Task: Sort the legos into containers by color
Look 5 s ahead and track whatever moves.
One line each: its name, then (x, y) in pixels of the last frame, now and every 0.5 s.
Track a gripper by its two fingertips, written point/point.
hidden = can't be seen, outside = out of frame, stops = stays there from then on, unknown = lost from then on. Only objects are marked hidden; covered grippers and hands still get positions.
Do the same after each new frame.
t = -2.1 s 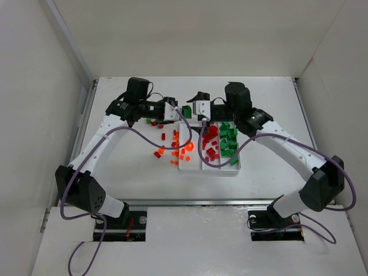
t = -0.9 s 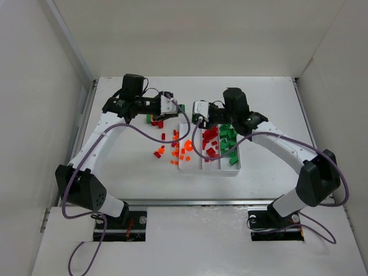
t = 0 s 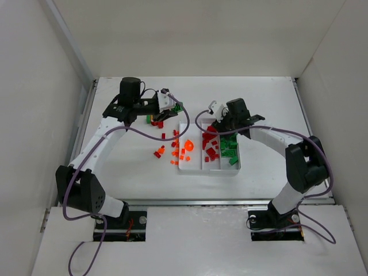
green brick: (178, 107) (177, 109) (178, 108) hidden hidden hidden (210, 108) (228, 131) (231, 143) stops
robot's left gripper: (177, 106)/(178, 113) (175, 108)/(176, 115) (174, 106)/(176, 114) (172, 100)/(175, 107) (173, 100)/(175, 107) (171, 97)/(176, 110) (165, 96)/(176, 117) (162, 99)/(175, 118) (161, 101)/(175, 119) (159, 105)/(174, 122) (155, 115)/(171, 128)
robot's right gripper: (220, 134)/(226, 126) (221, 133)/(232, 120) (199, 99)/(213, 85) (173, 108)/(181, 100) (172, 102)/(175, 98) (172, 102)/(173, 100) (212, 104)/(215, 103) (227, 138)/(231, 137) (224, 145)/(239, 139) (221, 129)/(238, 119) (237, 99)/(261, 94)

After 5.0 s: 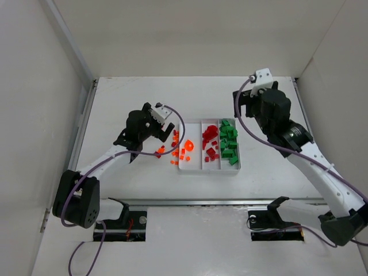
large red brick: hidden (160, 124) (160, 124) (162, 124) (165, 125) (164, 127) (162, 129) (160, 131) (159, 133) (159, 133) hidden
robot's left gripper: (155, 114)/(171, 128) (150, 115)/(163, 126) (149, 109)/(151, 128) (156, 113)/(154, 131) (158, 113)/(157, 127) (158, 113)/(156, 128) (159, 117)/(157, 131) (161, 118)/(167, 127) (160, 123)/(167, 131) (155, 124)/(165, 133) (158, 132)/(162, 136)
robot's right gripper: (236, 99)/(259, 93) (223, 99)/(245, 92) (207, 102)/(224, 91) (201, 100)/(216, 88) (198, 100)/(213, 87) (198, 100)/(212, 87) (198, 102)/(212, 89) (198, 103)/(212, 90) (199, 104)/(213, 91) stops

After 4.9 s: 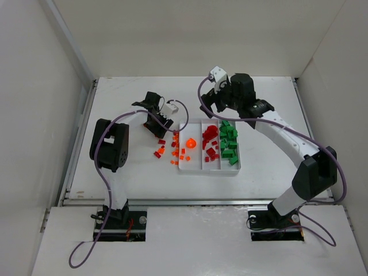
large red brick: hidden hidden hidden hidden hidden hidden (209, 125) (212, 140) (210, 147) stops
robot's left gripper: (156, 131)/(163, 137) (159, 132)/(163, 135) (164, 105)/(166, 112) (176, 109)/(178, 116) (177, 105)/(179, 112) (175, 114)/(185, 133) (159, 126)/(176, 139) (158, 123)/(176, 136) (156, 126)/(174, 136) (152, 113)/(171, 126) (141, 104)/(153, 120)
robot's right gripper: (200, 107)/(214, 94) (201, 108)/(215, 95) (189, 94)/(200, 89) (181, 103)/(186, 101) (182, 104)/(184, 103) (187, 112)/(189, 111) (213, 124)/(216, 124) (207, 141)/(212, 140) (203, 126)/(220, 121) (221, 106)/(242, 98) (206, 99)/(223, 90)

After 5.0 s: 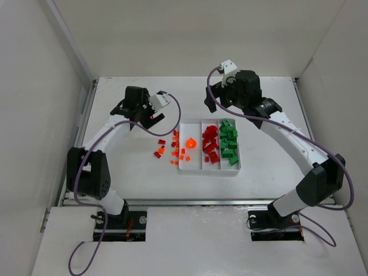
round red piece: (149, 118) (149, 123) (150, 123) (152, 124) (162, 115) (177, 109) (185, 117) hidden (190, 114) (207, 121) (205, 140)
robot's left gripper: (141, 104)/(152, 121) (143, 103)/(139, 120) (149, 113)/(143, 126) (149, 116)/(146, 122) (154, 115)/(154, 121) (168, 109)/(171, 116) (177, 116)/(180, 123) (173, 112)/(177, 118) (174, 127)/(177, 133) (170, 132)/(174, 138) (170, 132)/(174, 137)
robot's right gripper: (205, 100)/(222, 91) (204, 108)/(219, 96) (197, 99)/(211, 88) (198, 99)/(212, 88) (200, 99)/(214, 90) (181, 103)/(194, 97) (173, 109)/(183, 106) (174, 115)/(179, 113) (190, 116)/(196, 115) (206, 130)/(212, 129) (207, 137)/(215, 136)

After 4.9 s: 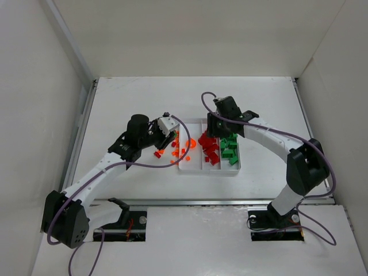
green brick with orange marking: hidden hidden (180, 128) hidden hidden (232, 140) stops
robot's left gripper: (170, 132)/(174, 137) (174, 128)/(177, 134) (181, 125)/(183, 132) (182, 124)/(185, 131) (179, 115)/(187, 138) (159, 129)/(173, 146) (159, 137)/(167, 151) (158, 135)/(160, 143) (162, 138)/(157, 150) (162, 139)/(159, 148) (163, 141)/(162, 143)
robot's right gripper: (207, 136)/(215, 135) (196, 123)/(208, 118) (180, 129)/(188, 123) (178, 128)/(182, 124) (185, 123)/(191, 121) (227, 135)/(234, 135) (225, 136)/(237, 136) (223, 121)/(237, 119) (220, 117)/(233, 115) stops

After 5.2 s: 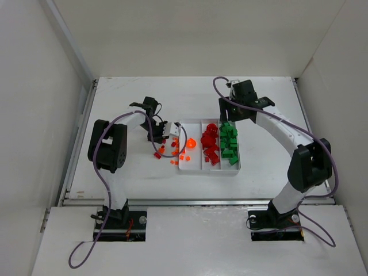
small red brick: (164, 140) hidden hidden (217, 166) stops
robot's left gripper: (163, 140)/(162, 143) (179, 127)/(179, 130) (211, 149)/(210, 152) (213, 149)/(209, 162) (175, 124)/(176, 138) (154, 151)/(152, 164) (156, 147)/(152, 156) (157, 154)/(154, 160) (159, 156)/(157, 159) (167, 144)/(166, 147) (211, 148)/(210, 151)
robot's right gripper: (221, 119)/(234, 117) (223, 122)/(237, 120) (226, 124)/(239, 123) (228, 126)/(242, 126) (226, 125)/(239, 125) (221, 118)/(234, 118) (221, 120)/(234, 120) (221, 120)/(235, 120) (222, 123)/(235, 122) (223, 121)/(236, 121) (227, 122)/(241, 122)

